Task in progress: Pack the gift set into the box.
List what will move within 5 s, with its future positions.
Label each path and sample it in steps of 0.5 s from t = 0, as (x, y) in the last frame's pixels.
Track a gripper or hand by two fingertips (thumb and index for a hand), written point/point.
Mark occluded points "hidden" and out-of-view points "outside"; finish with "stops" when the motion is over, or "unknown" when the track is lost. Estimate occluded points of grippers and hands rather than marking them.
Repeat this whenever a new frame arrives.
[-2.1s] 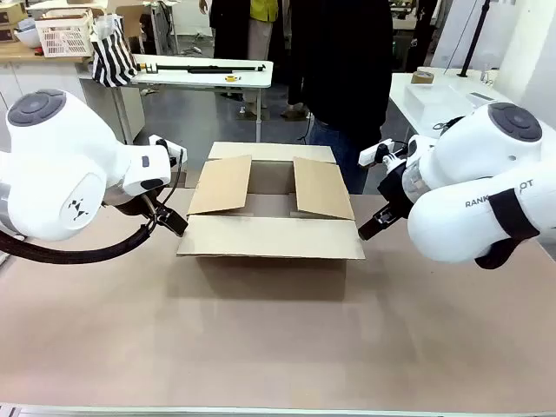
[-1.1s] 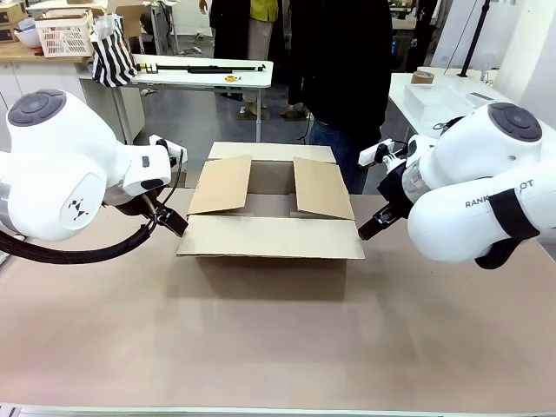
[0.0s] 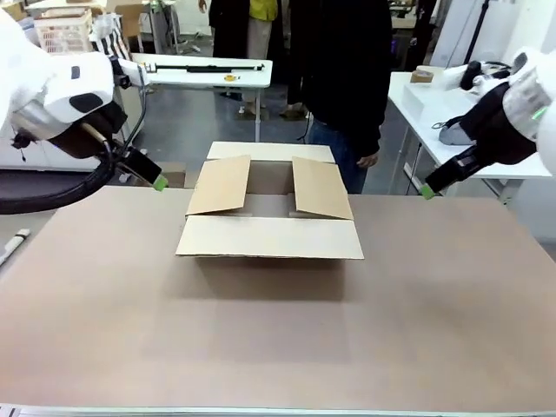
grey CAMPUS pencil case: (473, 131) (473, 131) (473, 131) (473, 131) (473, 131) (469, 102) (460, 82) (441, 95) (440, 102) stops
hand on the right: (358, 162)/(361, 167) (358, 164)/(362, 168) (362, 158)/(365, 162) (397, 135)/(403, 138) (475, 112)/(492, 109) (475, 96)/(489, 89) (471, 86)/(481, 78) (454, 98)/(460, 98) (446, 101)/(454, 102) (452, 109)/(461, 111) (471, 127)/(479, 130)
robot's left gripper: (165, 187)/(133, 170) (137, 140)/(147, 148) (54, 109)/(104, 150) (53, 101)/(107, 140) (91, 99)/(120, 140) (236, 101)/(207, 128) (261, 156)/(223, 164) (264, 152)/(227, 161) (271, 168)/(227, 165) (273, 187)/(236, 179) (250, 194)/(217, 183)
robot's right gripper: (463, 175)/(426, 191) (476, 162)/(464, 139) (504, 151)/(529, 98) (515, 152)/(542, 97) stops

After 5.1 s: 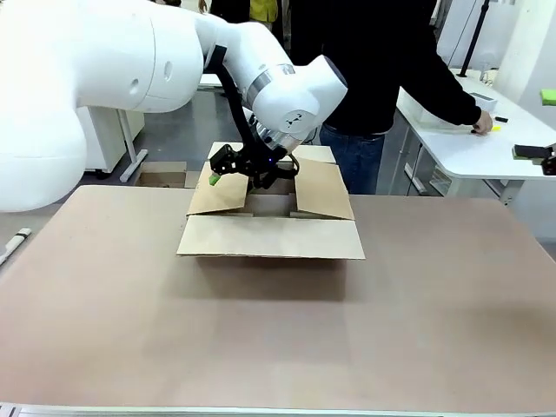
hand on the right: (474, 131)/(483, 134) (449, 94)/(456, 93) (433, 93)/(440, 93) (444, 103)/(453, 103) (484, 113)/(494, 116) (484, 116)/(492, 119) (455, 93)/(463, 91) (432, 103)/(440, 103) outside outside outside
robot's left gripper: (247, 195)/(215, 183) (236, 183)/(204, 169) (221, 167)/(188, 153) (196, 162)/(159, 151) (182, 173)/(142, 171) (175, 171)/(135, 183) stops
robot's right gripper: (515, 152)/(542, 97) (515, 152)/(542, 97) (515, 152)/(542, 97) (515, 152)/(542, 97) (515, 152)/(542, 97) (515, 152)/(542, 97) (515, 152)/(542, 97) (449, 160)/(452, 115) (360, 167)/(326, 158) (362, 175)/(326, 177) (336, 189)/(292, 192)

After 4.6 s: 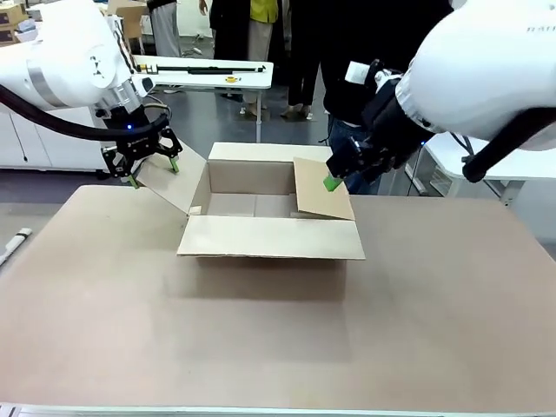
white plastic basket: hidden (436, 103) hidden hidden (436, 103) (436, 103) (436, 103) (436, 103) (436, 103) (431, 101) (413, 104)
robot's right gripper: (365, 183)/(327, 187) (329, 182)/(285, 184) (310, 187)/(272, 195) (338, 187)/(302, 195) (362, 159)/(322, 167) (396, 176)/(355, 183) (395, 179)/(353, 185) (401, 171)/(360, 169) (414, 185)/(376, 175) stops

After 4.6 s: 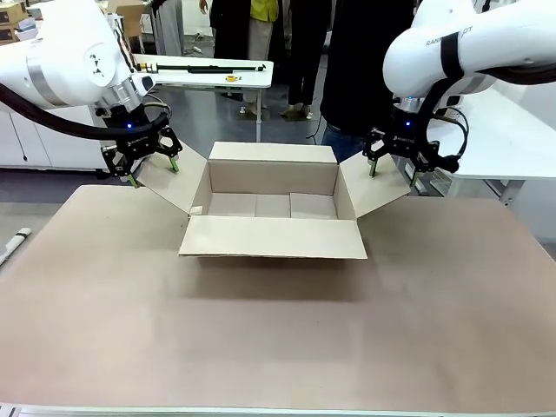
white plastic basket: (430, 101) (408, 105) (387, 109) (338, 109) (293, 114) (273, 173) (271, 192) (272, 198) stops
grey CAMPUS pencil case: hidden hidden hidden (341, 109) (298, 113) (281, 172) (279, 195) (280, 205) stops
white marker with black cap: hidden hidden hidden hidden hidden (228, 187) (229, 195) (230, 205) stops
small white case: hidden hidden hidden (335, 96) (297, 97) (282, 152) (280, 174) (280, 184) stops
hand on the left: outside outside outside (300, 100)/(296, 109) (242, 96)/(231, 102) (218, 155)/(206, 162) (216, 180)/(204, 187) (217, 192)/(205, 199) (228, 179)/(206, 194) outside outside
hand on the right: outside outside outside (357, 95)/(362, 102) (345, 97)/(355, 104) (330, 154)/(342, 164) (326, 176)/(339, 187) (325, 185)/(338, 199) (322, 174)/(337, 188) outside outside

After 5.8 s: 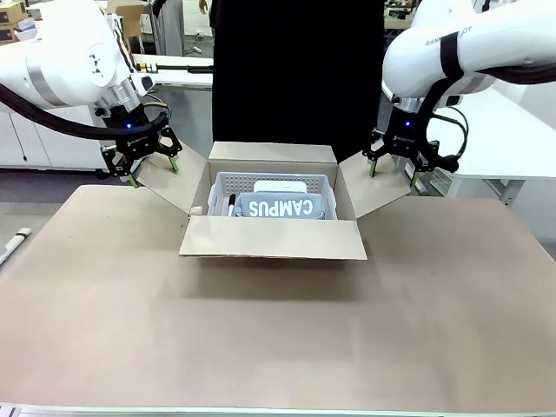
hand on the left: outside outside outside outside outside outside (212, 157)/(221, 169) (210, 156)/(216, 171) (215, 177)/(204, 193) (205, 181)/(200, 201) (232, 183)/(236, 206)
hand on the right: outside outside outside (346, 184)/(348, 190) (347, 184)/(350, 192) (338, 178)/(342, 185) (332, 171)/(335, 178) (328, 163)/(325, 176) (286, 164)/(294, 178) (277, 161)/(293, 177) (278, 171)/(295, 181)
robot's left gripper: (176, 172)/(137, 186) (165, 154)/(124, 169) (118, 90)/(83, 121) (91, 100)/(86, 148) (90, 76)/(82, 125) (92, 83)/(83, 131) stops
robot's right gripper: (411, 186)/(373, 175) (419, 161)/(380, 147) (482, 124)/(447, 82) (524, 162)/(519, 105) (512, 143)/(502, 85) (516, 145)/(506, 87) stops

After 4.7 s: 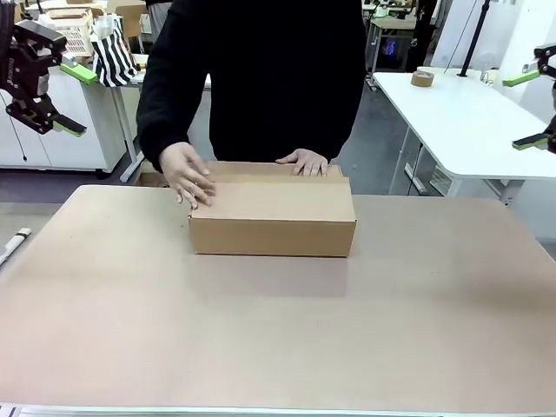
brown cardboard box: (272, 209) (270, 209) (288, 216) (283, 235) (279, 251) stops
hand on the left: (208, 173)/(215, 188) (248, 190)/(250, 218) (267, 162)/(244, 177) (262, 177)/(241, 186) (258, 189)/(238, 194) (256, 192)/(237, 197) (256, 192)/(237, 196) (255, 192)/(236, 195) (252, 191)/(234, 194) stops
hand on the right: (276, 161)/(294, 176) (279, 177)/(295, 184) (303, 169)/(305, 182) (297, 180)/(310, 192) (293, 190)/(314, 202) (295, 194)/(315, 205) (295, 193)/(315, 204) (296, 193)/(316, 203) (298, 193)/(317, 202) stops
robot's left gripper: (92, 83)/(83, 131) (92, 83)/(83, 131) (92, 83)/(83, 131) (92, 83)/(83, 131) (92, 83)/(83, 131) (92, 83)/(83, 131) (92, 83)/(83, 131) (92, 83)/(83, 131) (146, 77)/(139, 106) (186, 73)/(176, 76) (200, 93)/(199, 96)
robot's right gripper: (516, 145)/(506, 87) (516, 145)/(506, 87) (516, 145)/(506, 87) (516, 145)/(506, 87) (516, 145)/(506, 87) (516, 145)/(506, 87) (516, 145)/(506, 87) (516, 145)/(506, 87) (468, 134)/(468, 80) (454, 169)/(472, 147) (415, 146)/(429, 136)

